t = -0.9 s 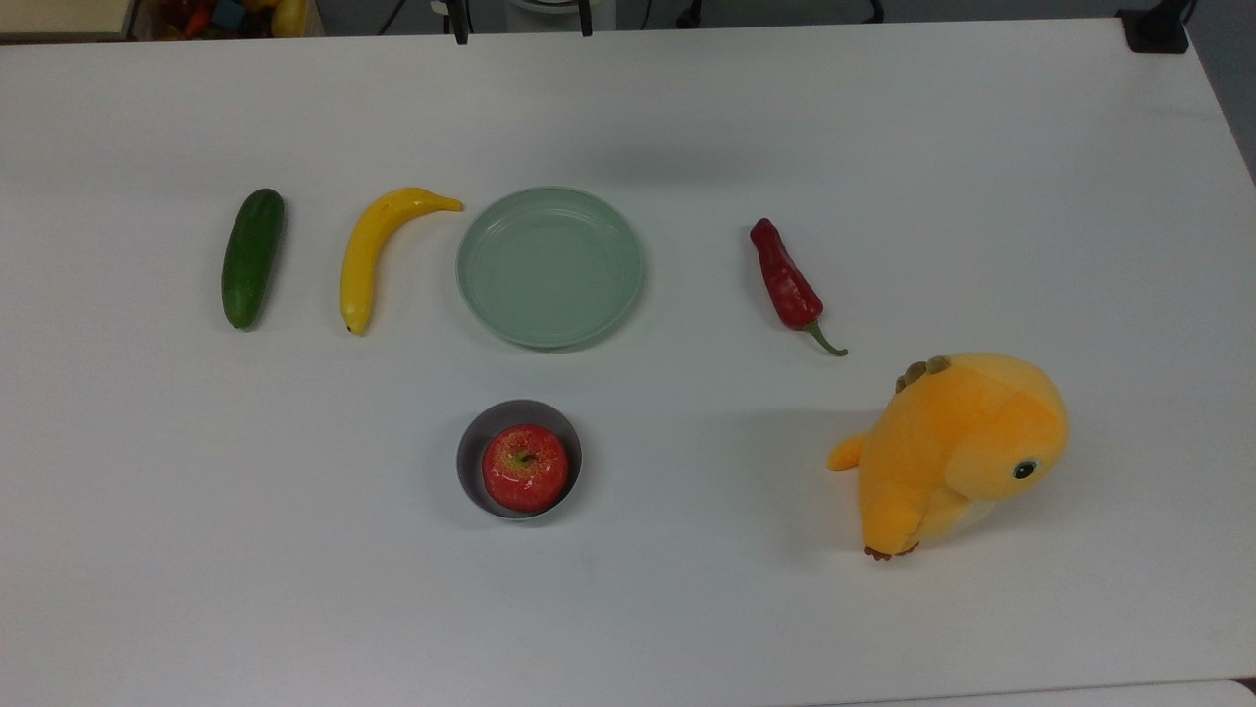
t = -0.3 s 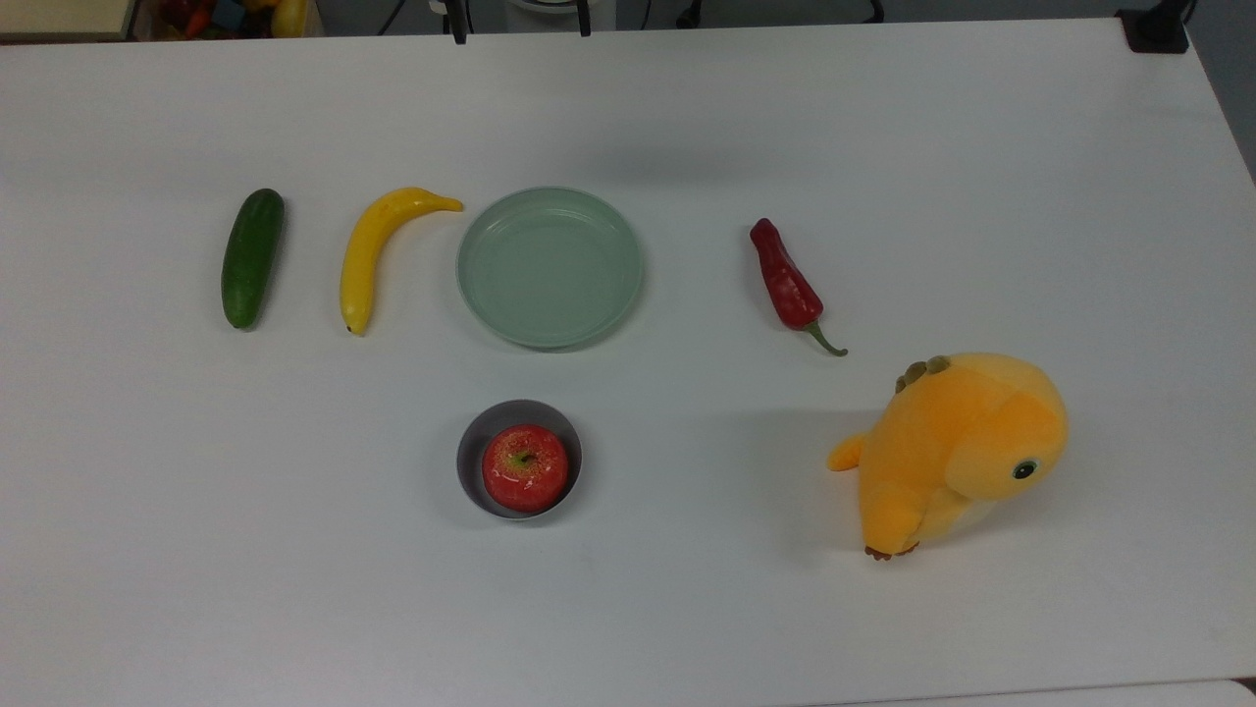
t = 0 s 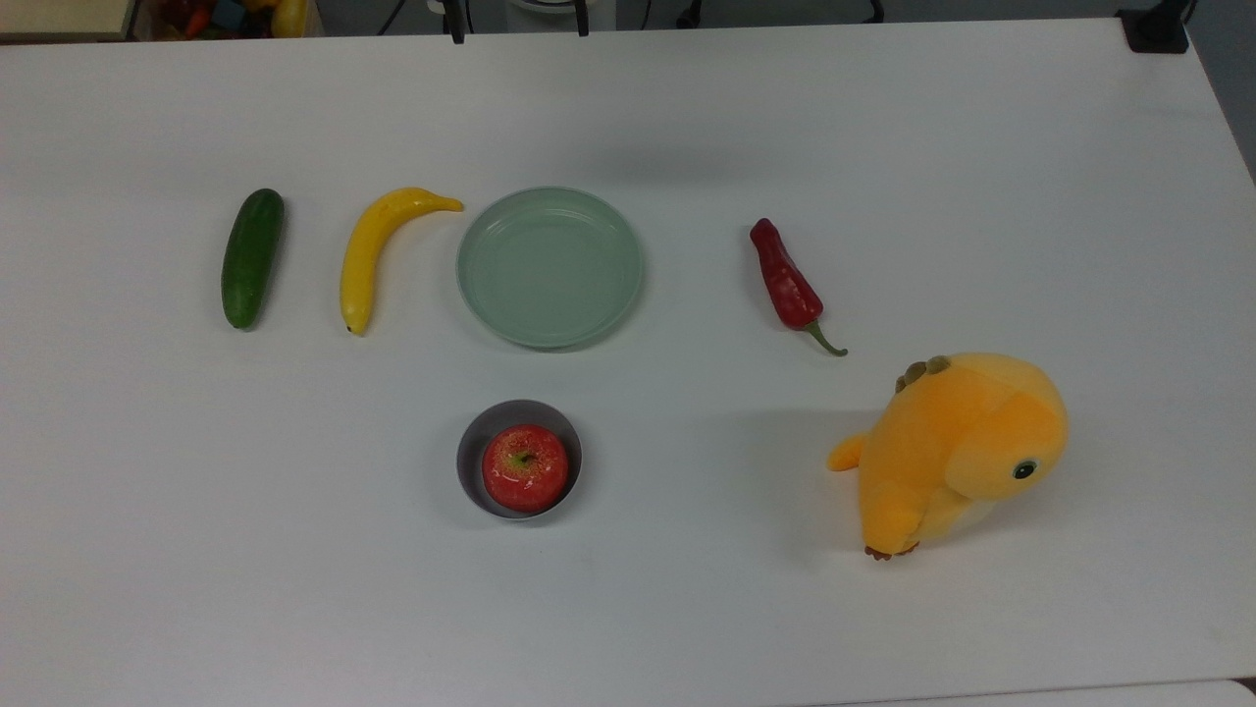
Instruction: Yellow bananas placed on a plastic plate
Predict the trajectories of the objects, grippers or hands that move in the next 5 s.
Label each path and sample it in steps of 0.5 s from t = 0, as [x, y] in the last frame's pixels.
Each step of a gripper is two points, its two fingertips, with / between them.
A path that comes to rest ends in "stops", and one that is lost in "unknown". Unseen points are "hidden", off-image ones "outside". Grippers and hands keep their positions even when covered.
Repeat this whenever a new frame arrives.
yellow banana: [377, 238] [377, 238] [377, 238] [377, 238] [377, 238] [377, 238] [377, 238] [363, 232] [358, 228] [344, 182] [377, 114]
black two-finger gripper: [457, 41]/[583, 33] [441, 38]/[566, 31] [335, 65]/[455, 52] [293, 146]/[400, 145] [275, 216]/[373, 222] [288, 243]/[380, 249] [309, 256]/[378, 260] [328, 261]/[366, 265] [325, 258]/[360, 263] [311, 213]/[348, 219] [342, 148]/[381, 154]

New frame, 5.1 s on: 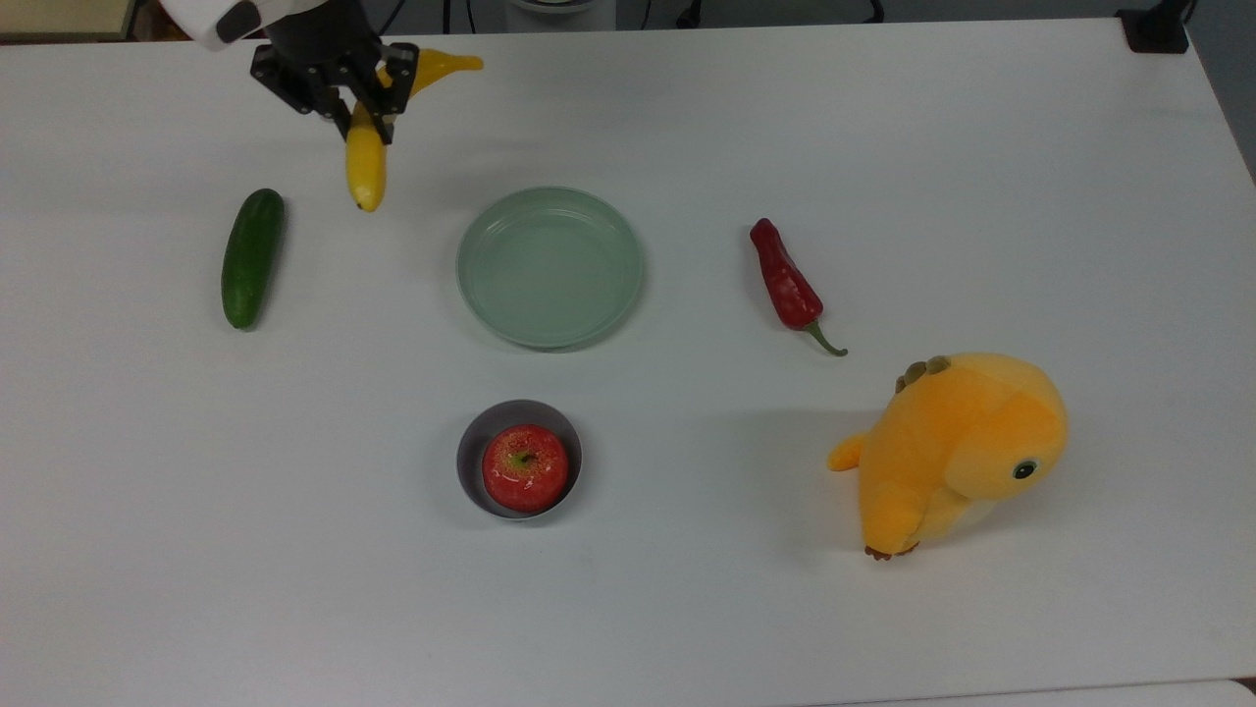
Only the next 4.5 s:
yellow banana: [383, 104] [464, 158] [514, 210] [535, 244] stops
black two-finger gripper: [347, 137]/[387, 143] [430, 190]/[468, 196] [481, 242]/[517, 248] [501, 275]/[539, 281] [483, 266]/[553, 275] [459, 219]/[555, 233] [404, 63]/[514, 81] outside outside [479, 22]/[603, 18]

